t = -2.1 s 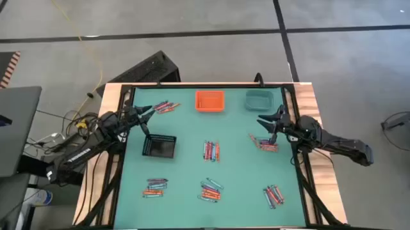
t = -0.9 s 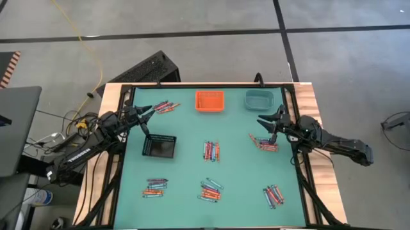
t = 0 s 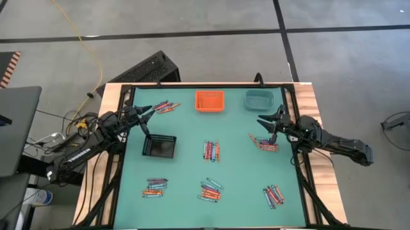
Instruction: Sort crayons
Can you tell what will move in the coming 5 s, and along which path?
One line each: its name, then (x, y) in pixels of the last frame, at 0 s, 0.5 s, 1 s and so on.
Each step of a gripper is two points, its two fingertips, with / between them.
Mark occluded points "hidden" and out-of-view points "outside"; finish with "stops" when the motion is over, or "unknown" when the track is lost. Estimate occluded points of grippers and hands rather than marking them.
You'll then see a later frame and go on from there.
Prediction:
robot's left gripper: (152, 107)/(155, 110) (152, 107)/(155, 110) (152, 107)/(155, 110) (152, 107)/(155, 110) (152, 107)/(155, 110) (150, 104)/(152, 106) (155, 109)/(157, 111) (167, 120)/(168, 124) (174, 124)/(175, 128) (170, 124)/(171, 128) (163, 117)/(164, 121)
robot's right gripper: (257, 120)/(259, 116) (257, 120)/(259, 116) (257, 120)/(259, 116) (257, 120)/(259, 116) (257, 120)/(259, 116) (262, 113)/(264, 109) (249, 115)/(250, 111) (241, 128)/(242, 124) (246, 137)/(248, 133) (249, 135)/(253, 131) (250, 137)/(255, 132)

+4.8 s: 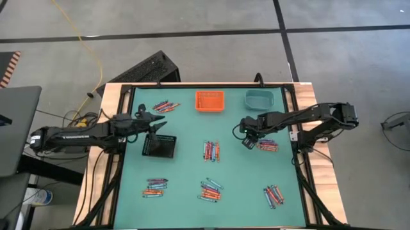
robot's right gripper: (250, 137)/(254, 132) (250, 138)/(254, 133) (250, 139)/(251, 137) (249, 138)/(249, 138) (224, 124)/(224, 124) (207, 100)/(207, 100) (204, 100)/(205, 99) (205, 99)/(205, 98) (222, 105)/(223, 104) (243, 137)/(243, 136) (251, 141)/(251, 140)

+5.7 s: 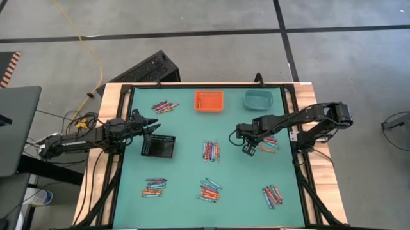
orange basket: (209, 101) (209, 101) (209, 101) (209, 101) (209, 101) (209, 101) (210, 104) (212, 104) (227, 110) (243, 116) (254, 120)
orange crayon: (268, 141) (262, 139) (256, 138) (255, 138) (255, 138) (255, 138) (255, 138) (255, 138) hidden hidden (255, 138)
orange crayon: (199, 102) (199, 102) (199, 102) (199, 102) (199, 102) (199, 102) (205, 109) (207, 111) (221, 114) hidden hidden
robot's right gripper: (251, 141)/(251, 140) (251, 141)/(252, 140) (239, 133)/(241, 130) (226, 98)/(229, 97) (221, 98)/(224, 97) (220, 99)/(223, 97) (220, 98)/(220, 98) (220, 89)/(220, 88) (235, 103)/(235, 103) (257, 113)/(257, 113) (249, 121)/(249, 121)

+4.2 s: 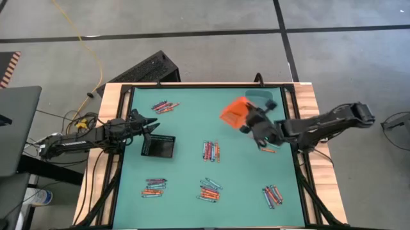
orange basket: (236, 113) (247, 117) (248, 119) (231, 114) (214, 99) (209, 100) stops
orange crayon: (231, 116) hidden hidden (242, 173) (239, 183) (238, 188) stops
robot's right gripper: (249, 104)/(249, 104) (254, 117)/(254, 117) (249, 119)/(249, 119) (236, 100)/(236, 100) (225, 91)/(225, 91) (220, 96)/(220, 96) (220, 95)/(222, 95) (220, 96)/(223, 95) (228, 151)/(228, 147) (243, 170)/(243, 166) (239, 177)/(238, 173)

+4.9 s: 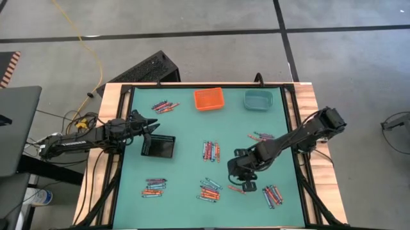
robot's left gripper: (158, 120)/(160, 124) (158, 120)/(160, 124) (158, 120)/(160, 124) (158, 120)/(160, 124) (158, 120)/(160, 124) (160, 125)/(162, 129) stops
robot's right gripper: (237, 178)/(237, 174) (243, 146)/(244, 142) (254, 134)/(255, 131) (254, 138)/(255, 135) (253, 139)/(254, 136) (254, 138)/(254, 138) (252, 137)/(252, 137) (252, 137)/(252, 137) (243, 132)/(243, 132) (210, 108)/(210, 108) (205, 97)/(205, 97)

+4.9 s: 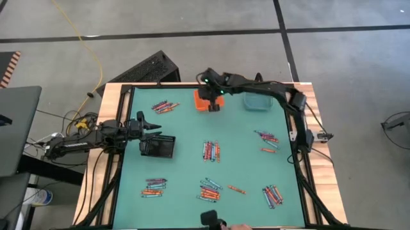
robot's right gripper: (204, 97)/(204, 97) (208, 98)/(208, 95) (222, 122)/(222, 119) (249, 152)/(250, 148) (261, 151)/(262, 148) (262, 165)/(264, 162) (258, 171)/(260, 168) (231, 158)/(232, 154) (222, 176)/(221, 173) (241, 194)/(241, 190) (264, 193)/(265, 189)

